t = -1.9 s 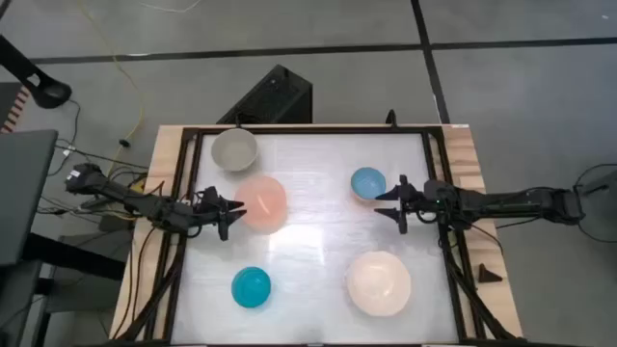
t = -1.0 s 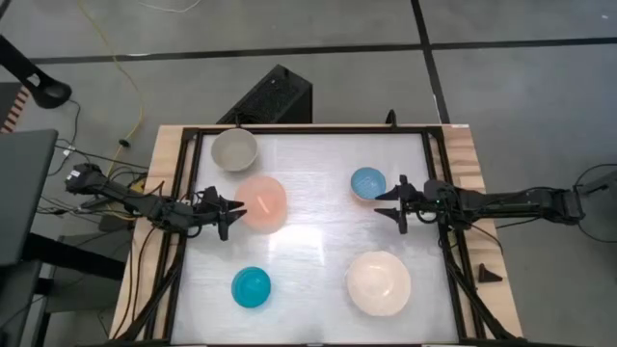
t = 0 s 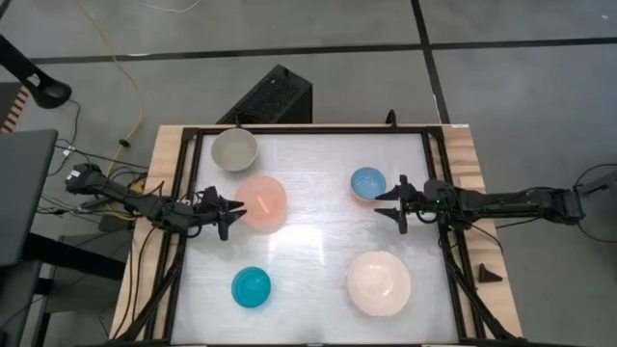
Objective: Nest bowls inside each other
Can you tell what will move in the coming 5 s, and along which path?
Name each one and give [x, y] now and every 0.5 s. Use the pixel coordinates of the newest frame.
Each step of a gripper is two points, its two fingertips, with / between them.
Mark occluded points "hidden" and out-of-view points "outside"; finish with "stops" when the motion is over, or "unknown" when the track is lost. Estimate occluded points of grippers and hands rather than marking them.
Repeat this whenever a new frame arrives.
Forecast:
peach bowl: [260, 202] [260, 202] [260, 202] [260, 202] [260, 202] [260, 202] [260, 202] [283, 210] [311, 220] [335, 235] [355, 257]
robot's left gripper: [244, 204]/[246, 210] [244, 206]/[247, 212] [245, 202]/[247, 206] [233, 181]/[236, 184] [219, 164]/[223, 167] [215, 161]/[225, 171] stops
robot's right gripper: [373, 210]/[374, 198] [373, 210]/[374, 198] [373, 210]/[374, 198] [373, 182]/[376, 174] [338, 163]/[343, 154] [292, 172]/[300, 164] [276, 184]/[285, 177] [279, 199]/[285, 194] [300, 197]/[300, 196] [364, 242]/[365, 242] [390, 265]/[391, 265]

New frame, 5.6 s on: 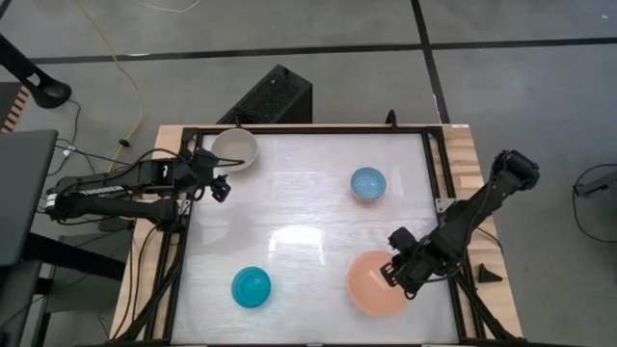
robot's left gripper: [216, 165]/[227, 175] [216, 165]/[227, 176] [216, 165]/[227, 176] [216, 166]/[227, 176] [216, 166]/[227, 176] [216, 166]/[228, 176] [219, 169]/[230, 180] [221, 173]/[231, 184] [217, 183]/[228, 194] [216, 192]/[227, 203] [216, 194]/[227, 204]
robot's right gripper: [395, 266]/[399, 264] [401, 270]/[414, 261] [397, 288]/[401, 284] [401, 295]/[401, 295] [405, 292]/[405, 292] [401, 292]/[401, 292] [344, 234]/[344, 234] [287, 159]/[287, 158] [250, 139]/[251, 138] [251, 140]/[260, 137] [255, 147]/[265, 145]

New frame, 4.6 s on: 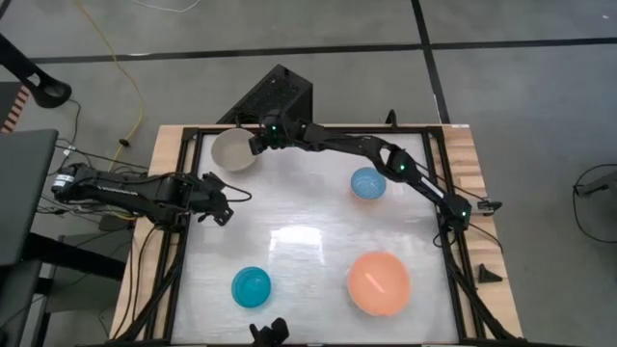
gray bowl: [234, 150] [243, 146] [251, 142] [259, 138] [328, 180] [365, 228] [378, 272] [378, 281] stops
robot's left gripper: [216, 192]/[227, 203] [216, 194]/[227, 204] [216, 194]/[227, 204] [219, 192]/[230, 202] [230, 184]/[240, 196] [233, 177]/[243, 189] stops
robot's right gripper: [252, 141]/[262, 138] [256, 149]/[265, 147] [255, 152]/[256, 152] [277, 128]/[277, 128] [345, 141]/[345, 140] [382, 225]/[383, 225] [393, 252]/[394, 252] [399, 267]/[400, 266] [398, 273]/[405, 269] [399, 267]/[411, 262] [380, 200]/[393, 198]

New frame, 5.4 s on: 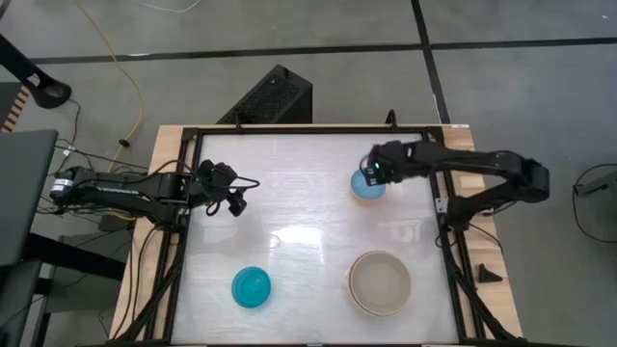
light blue bowl: [368, 184] [368, 183] [366, 182] [372, 180] [365, 227] [373, 271] [375, 283] [377, 282] stops
robot's left gripper: [237, 176]/[247, 187] [236, 176]/[247, 187] [236, 177]/[247, 187] [237, 178]/[247, 190] [252, 182]/[255, 198] [259, 187]/[261, 204] [257, 185]/[261, 201] [256, 185]/[262, 199] [256, 186]/[262, 199] [255, 186]/[260, 200] [244, 196]/[249, 210]
robot's right gripper: [379, 175]/[392, 172] [374, 180]/[385, 174] [378, 177]/[379, 176] [386, 173]/[387, 173] [376, 224]/[377, 224] [389, 282]/[391, 282] [394, 275]/[396, 275] [394, 273]/[396, 272] [394, 270]/[400, 268] [378, 274]/[390, 269] [296, 245]/[303, 241]

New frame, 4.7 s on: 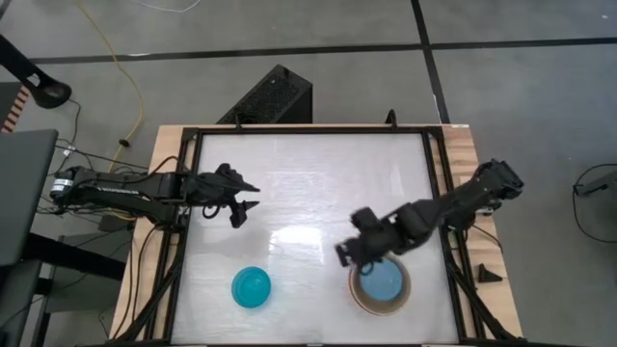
teal bowl: [251, 287] [251, 287] [251, 287] [255, 284] [257, 280] [317, 276] [367, 271] [382, 270] [382, 276] stops
robot's left gripper: [253, 187]/[258, 201] [239, 203]/[243, 217] [236, 211]/[241, 224] [237, 213]/[240, 228] [236, 212]/[239, 227] [236, 210]/[240, 225] stops
robot's right gripper: [347, 253]/[358, 248] [276, 251]/[282, 246] [263, 268]/[268, 261] [263, 276]/[269, 271] [266, 272]/[267, 272] [321, 250]/[322, 249] [387, 255]/[388, 254] [391, 260]/[391, 260] [395, 268]/[396, 268] [390, 273]/[395, 270] [391, 274]/[402, 267]

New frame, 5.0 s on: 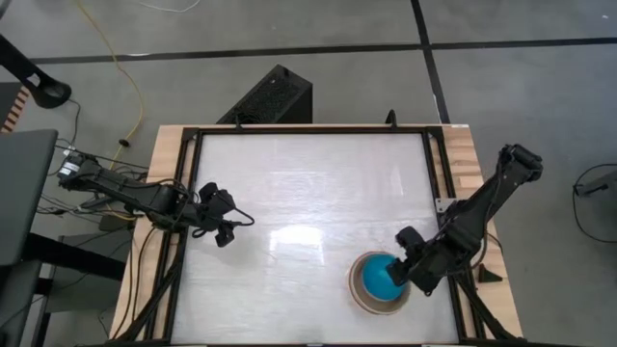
robot's left gripper: [236, 207]/[241, 222] [236, 207]/[241, 222] [236, 207]/[241, 222] [236, 207]/[241, 222] [236, 207]/[241, 222] [236, 208]/[241, 222] [236, 207]/[241, 222] [242, 209]/[246, 223] [251, 198]/[250, 215] [234, 191]/[233, 204] [240, 209]/[240, 212]
robot's right gripper: [391, 274]/[402, 267] [393, 273]/[404, 267] [394, 269]/[405, 262] [386, 272]/[397, 265] [387, 271]/[398, 263] [361, 306]/[369, 300] [351, 311]/[361, 304] [347, 283]/[353, 274] [353, 226]/[355, 214] [375, 200]/[375, 200] [379, 220]/[379, 220]

